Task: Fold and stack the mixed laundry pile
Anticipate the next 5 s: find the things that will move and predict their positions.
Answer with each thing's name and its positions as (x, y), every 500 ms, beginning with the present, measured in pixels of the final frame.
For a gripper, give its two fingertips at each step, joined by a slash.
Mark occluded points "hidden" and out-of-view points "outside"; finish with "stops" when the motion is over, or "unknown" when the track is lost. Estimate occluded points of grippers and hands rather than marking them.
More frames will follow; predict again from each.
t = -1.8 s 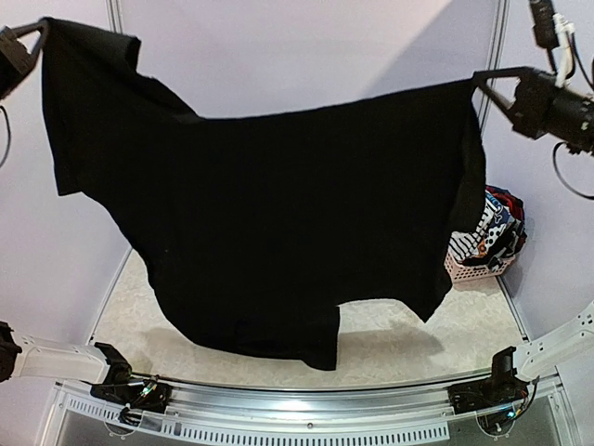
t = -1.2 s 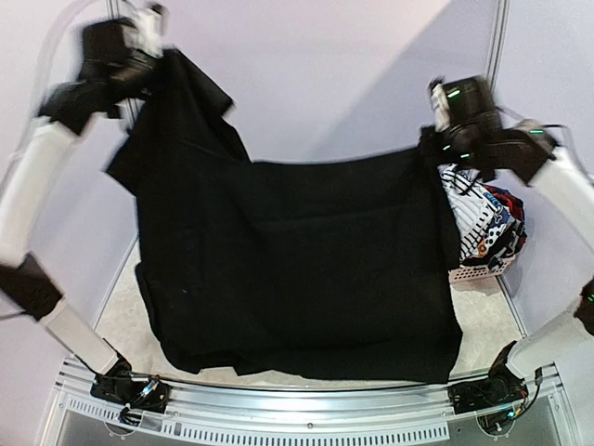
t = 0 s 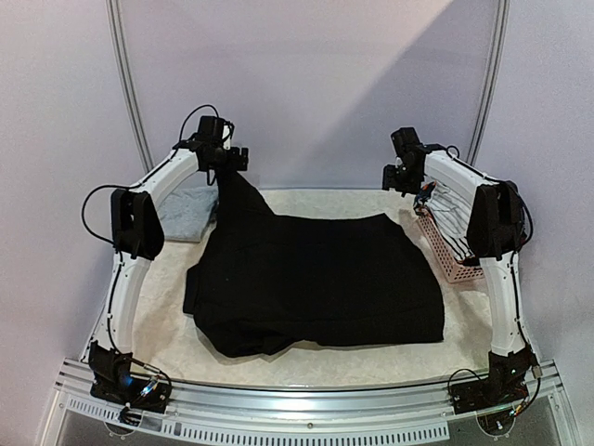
robot's left gripper: (219, 160)/(246, 160) (197, 150)/(228, 149) (200, 210)/(231, 216) (215, 272)/(241, 285) (253, 325)/(274, 348) (262, 338)/(278, 356) (272, 347)/(272, 347) (256, 348)/(256, 349) (243, 349)/(243, 350) (233, 336)/(250, 359) (311, 342)/(326, 367)
robot's right gripper: (385, 185)/(404, 188) (377, 180)/(404, 184) (341, 238)/(369, 231) (323, 306)/(346, 289) (340, 293)/(366, 281) (347, 278)/(373, 272) (334, 271)/(355, 268) (338, 263)/(358, 261) (339, 248)/(358, 248) (349, 249)/(368, 248) (377, 249)/(400, 250)

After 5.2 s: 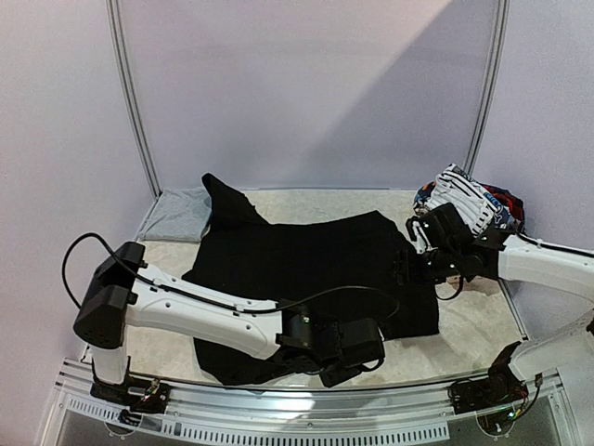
robot's left gripper: (335, 340)/(348, 366) (346, 323)/(356, 342) (351, 328)/(351, 328) (346, 299)/(346, 299) (343, 294)/(343, 294) (330, 291)/(330, 291) (328, 289)/(328, 289) (337, 299)/(337, 299) (338, 307)/(349, 315) (274, 265)/(306, 282) (226, 261)/(255, 277)
robot's right gripper: (388, 271)/(411, 272) (402, 269)/(425, 271) (399, 278)/(422, 280) (370, 324)/(388, 317) (339, 349)/(360, 339) (324, 347)/(343, 338) (326, 341)/(331, 339) (315, 359)/(315, 359) (294, 346)/(294, 346) (283, 314)/(283, 314) (301, 277)/(301, 277)

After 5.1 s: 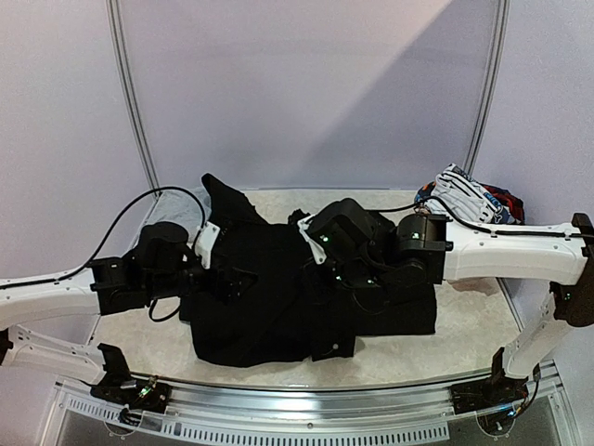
robot's left gripper: (231, 262)/(258, 279) (275, 277)/(298, 309) (292, 287)/(292, 288) (278, 279)/(279, 279) (266, 282)/(266, 282) (269, 284)/(270, 284) (270, 284)/(270, 284) (269, 285)/(269, 285) (271, 290)/(271, 290) (266, 274)/(266, 274) (261, 250)/(262, 250)
robot's right gripper: (301, 277)/(301, 277) (299, 277)/(299, 277) (299, 277)/(299, 277) (335, 295)/(365, 282) (409, 317)/(438, 318) (421, 323)/(443, 332) (420, 321)/(435, 328) (427, 325)/(428, 325) (441, 302)/(441, 302) (438, 284)/(439, 284) (437, 268)/(438, 268)

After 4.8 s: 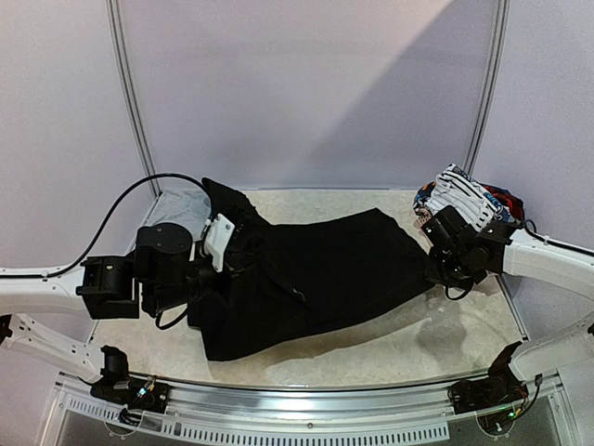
robot's left gripper: (259, 258)/(259, 258) (253, 234)/(253, 234) (254, 225)/(254, 225) (255, 219)/(255, 219) (258, 217)/(258, 217) (224, 214)/(258, 226) (192, 259)/(224, 263) (202, 293)/(230, 297) (208, 316)/(234, 321) (208, 335)/(232, 340) (223, 342)/(227, 343)
robot's right gripper: (437, 273)/(438, 273) (431, 256)/(432, 257) (421, 251)/(421, 251) (414, 247)/(421, 249) (399, 227)/(426, 234) (370, 236)/(397, 238) (293, 244)/(315, 236) (273, 263)/(288, 253) (280, 260)/(280, 259) (290, 251)/(290, 251) (313, 214)/(313, 214)

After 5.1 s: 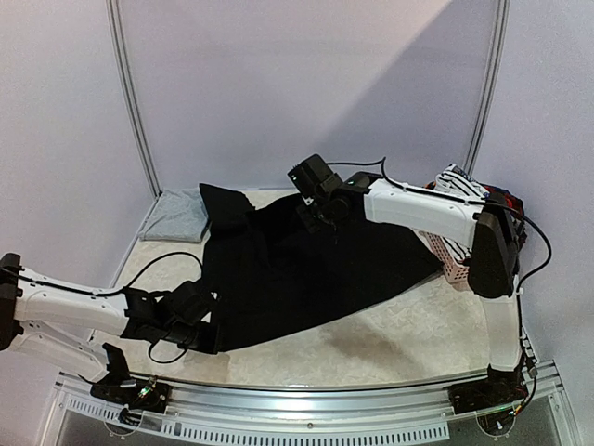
robot's left gripper: (225, 343)/(225, 343) (214, 337)/(214, 337) (210, 335)/(210, 335) (203, 332)/(203, 332) (199, 331)/(200, 331) (183, 317)/(197, 317) (195, 287)/(214, 287) (247, 272)/(260, 274) (259, 273)/(272, 276) (337, 265)/(353, 279) (372, 273)/(384, 294)
robot's right gripper: (317, 210)/(318, 210) (367, 210)/(368, 209) (391, 234)/(391, 233) (401, 250)/(401, 250) (393, 282)/(415, 266) (379, 298)/(411, 288) (403, 255)/(428, 269) (397, 267)/(417, 283) (397, 260)/(416, 281) (423, 251)/(445, 277) (439, 252)/(462, 277)

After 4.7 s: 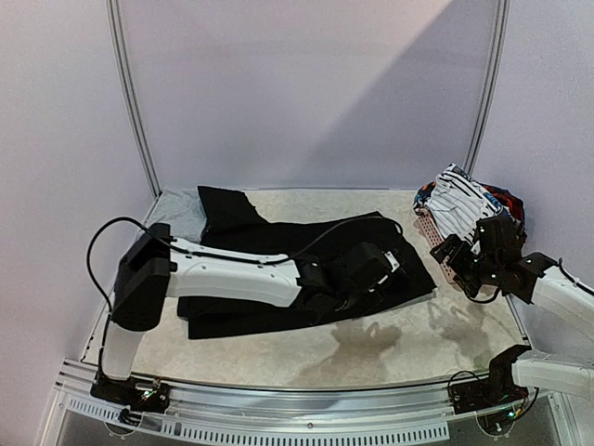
robot's left gripper: (360, 272)/(375, 291) (376, 275)/(385, 292) (374, 271)/(374, 271) (348, 276)/(352, 285) (319, 274)/(337, 297) (276, 280)/(298, 299) (260, 283)/(284, 298) (247, 280)/(271, 293) (227, 278)/(252, 290) (222, 288)/(248, 301) (220, 303)/(244, 314)
robot's right gripper: (433, 251)/(455, 276) (443, 253)/(466, 278) (445, 254)/(468, 279) (432, 258)/(451, 281) (399, 273)/(415, 290) (381, 284)/(394, 297) (379, 286)/(386, 293) (387, 272)/(388, 272) (415, 261)/(415, 261) (404, 253)/(408, 253) (401, 245)/(423, 244)

